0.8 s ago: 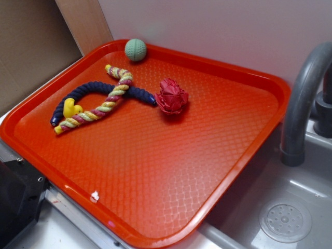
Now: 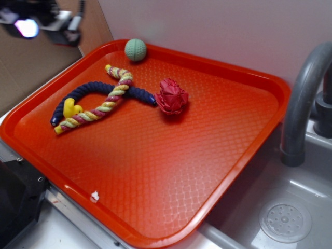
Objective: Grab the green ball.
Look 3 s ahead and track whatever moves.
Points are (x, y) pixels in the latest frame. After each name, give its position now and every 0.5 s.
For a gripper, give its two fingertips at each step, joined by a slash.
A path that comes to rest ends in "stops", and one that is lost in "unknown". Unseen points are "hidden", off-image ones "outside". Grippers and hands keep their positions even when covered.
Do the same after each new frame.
robot's right gripper: (34, 37)/(68, 41) (98, 40)/(127, 47) (94, 46)/(119, 51) (112, 47)/(136, 51) (120, 57)/(141, 63) (124, 59)/(136, 63) (121, 60)/(132, 63)

